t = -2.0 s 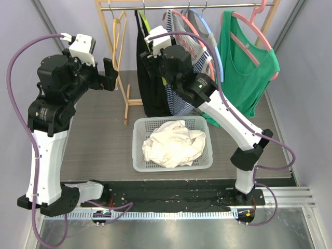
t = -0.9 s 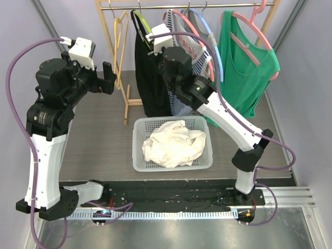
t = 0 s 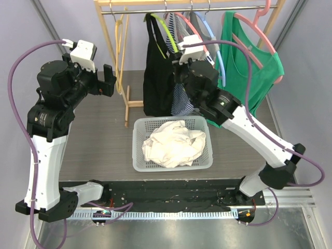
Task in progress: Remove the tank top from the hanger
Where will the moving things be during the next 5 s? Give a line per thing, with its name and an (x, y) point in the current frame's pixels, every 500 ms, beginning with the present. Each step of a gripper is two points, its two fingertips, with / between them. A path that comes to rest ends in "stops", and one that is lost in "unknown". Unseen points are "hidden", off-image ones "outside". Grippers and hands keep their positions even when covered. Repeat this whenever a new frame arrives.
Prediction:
black tank top: (161, 72) (162, 75) (155, 70) (156, 67) (157, 65) (160, 66) (166, 68) (176, 64) (188, 68) (191, 86) (181, 112)
lime green hanger: (168, 44) (171, 54) (158, 44) (160, 41) (161, 38) (165, 38) (170, 41) (187, 39) (202, 39) (200, 55) (188, 90)
thin pink hanger: (193, 44) (194, 51) (191, 43) (191, 41) stops
wooden clothes rack: (189, 57) (188, 65) (187, 57) (188, 53) stops
robot's left gripper: (91, 70)/(115, 77) (91, 70)/(115, 77) (90, 70)/(115, 76) (91, 70)/(115, 76) (90, 70)/(114, 76) (91, 72)/(115, 78) (90, 72)/(115, 78) (90, 72)/(115, 78) (90, 72)/(114, 79) (96, 79)/(119, 88) (98, 103)/(117, 128)
robot's right gripper: (176, 61)/(178, 61) (182, 69)/(185, 68) (169, 54)/(172, 53) (175, 49)/(178, 48) (171, 52)/(174, 51) (169, 50)/(171, 49) (180, 63)/(182, 62) (213, 62)/(216, 61) (270, 48)/(273, 46) (223, 83)/(226, 81) (211, 120)/(213, 117)

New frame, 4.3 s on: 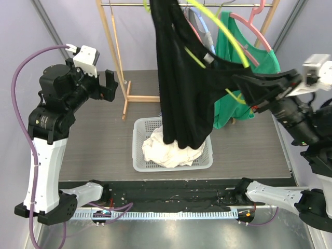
black tank top: (194, 78) (184, 104) (175, 129) (169, 142) (166, 141) (162, 140) (157, 138) (152, 131) (149, 126) stops
lime green hanger: (204, 44) (192, 79) (180, 114) (171, 131) (164, 128) (157, 126) (150, 121) (146, 110) (144, 100) stops
robot's left gripper: (93, 75)/(117, 83) (100, 97)/(120, 117) (117, 98)/(130, 124) (129, 112)/(134, 139) (137, 107)/(139, 127) (137, 116)/(137, 123) (137, 113)/(138, 115) (130, 92)/(131, 94) (129, 86)/(130, 88) (126, 86)/(127, 88) (127, 85)/(128, 88)
robot's right gripper: (233, 73)/(235, 71) (214, 109)/(215, 106) (204, 133)/(204, 130) (202, 134)/(203, 131) (195, 130)/(196, 127) (190, 127)/(191, 124) (190, 120)/(192, 117) (189, 113)/(204, 99) (198, 105)/(211, 96) (181, 104)/(190, 100) (179, 101)/(185, 99)

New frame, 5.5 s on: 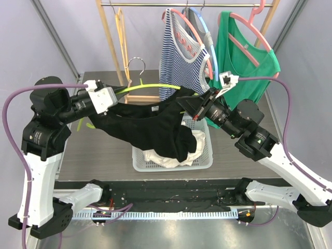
black tank top: (148, 127) (153, 121) (159, 119) (159, 124) (158, 129) (159, 134) (160, 136) (161, 138) (161, 138) (161, 135) (163, 131)
lime green hanger: (144, 101) (144, 103) (143, 104) (144, 102) (145, 100) (158, 100) (168, 106) (169, 116) (170, 121) (176, 116) (188, 109)
robot's left gripper: (128, 89)/(129, 91) (128, 91)/(129, 93) (127, 91)/(128, 93) (127, 92)/(128, 94) (127, 89)/(128, 92) (144, 81)/(145, 84) (159, 85)/(160, 88) (159, 101)/(159, 103) (158, 100)/(157, 102) (160, 96)/(160, 100) (137, 71)/(142, 79)
robot's right gripper: (178, 98)/(178, 98) (207, 92)/(207, 92) (216, 96)/(216, 96) (213, 108)/(213, 108) (204, 119)/(204, 119) (213, 119)/(226, 112) (219, 119)/(232, 103) (200, 119)/(211, 102) (196, 124)/(203, 112) (202, 120)/(203, 118) (219, 113)/(221, 111)

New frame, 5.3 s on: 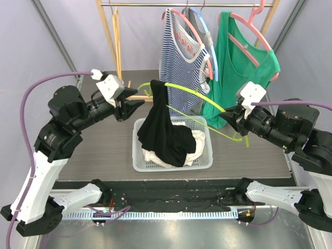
black tank top: (164, 131) (164, 131) (164, 131) (166, 125) (167, 117) (167, 135) (168, 144) (167, 147) stops
lime green hanger: (194, 107) (194, 108) (194, 109) (217, 108) (245, 106) (224, 96) (204, 97) (191, 91) (183, 76) (172, 64) (164, 46)
robot's left gripper: (139, 92)/(145, 100) (155, 98)/(164, 112) (163, 100)/(163, 100) (151, 74)/(151, 74) (151, 60)/(151, 60) (171, 110)/(171, 110) (158, 131)/(161, 138) (152, 139)/(158, 157) (150, 113)/(161, 132) (119, 93)/(137, 115) (85, 70)/(113, 87)
robot's right gripper: (220, 112)/(222, 110) (220, 112)/(222, 110) (221, 113)/(223, 111) (227, 120)/(228, 118) (265, 131)/(267, 129) (255, 112)/(257, 110) (228, 108)/(230, 107) (213, 97)/(215, 96) (200, 78)/(202, 76) (184, 68)/(186, 67) (171, 56)/(173, 55)

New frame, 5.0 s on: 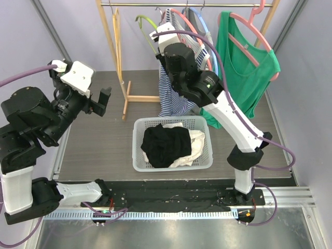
lime green hanger: (164, 47) (160, 34) (163, 30) (162, 31) (159, 34) (156, 37) (155, 41) (154, 44) (155, 42) (158, 41) (157, 44)
robot's left gripper: (85, 70)/(113, 87) (87, 75)/(114, 91) (81, 76)/(109, 92) (79, 77)/(107, 92) (77, 76)/(105, 91) (78, 75)/(106, 89) (78, 74)/(106, 88) (79, 74)/(107, 88) (80, 74)/(108, 88) stops
robot's right gripper: (172, 56)/(174, 55) (167, 46)/(169, 45) (170, 41)/(172, 41) (171, 40)/(173, 39) (169, 42)/(171, 41) (160, 44)/(162, 43) (142, 67)/(158, 58) (147, 70)/(166, 60) (165, 61)/(189, 51) (193, 50)/(215, 45) (190, 55)/(206, 51)

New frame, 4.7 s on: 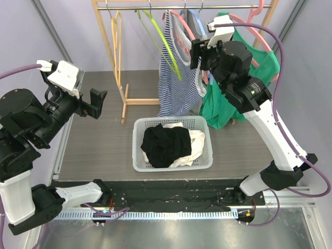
lime green hanger: (160, 42) (155, 45) (149, 46) (148, 46) (148, 46) (148, 46) (150, 45) (153, 44) (153, 43) (150, 45) (153, 46)
blue and white striped tank top: (181, 70) (181, 70) (181, 70) (180, 70) (179, 70) (177, 69) (175, 68) (171, 68) (168, 68) (171, 67) (175, 69)
thin pink hanger: (187, 43) (187, 43) (187, 43) (186, 43) (185, 44) (184, 42) (180, 40) (172, 41) (167, 41) (179, 39) (186, 43)
robot's right gripper: (192, 51)/(211, 46) (188, 56)/(209, 51) (192, 46)/(214, 41) (182, 51)/(202, 45) (180, 57)/(196, 52) (182, 63)/(192, 59) (182, 58)/(184, 57) (167, 56)/(170, 55) (171, 52)/(174, 51) (183, 49)/(186, 48) (202, 62)/(205, 61)

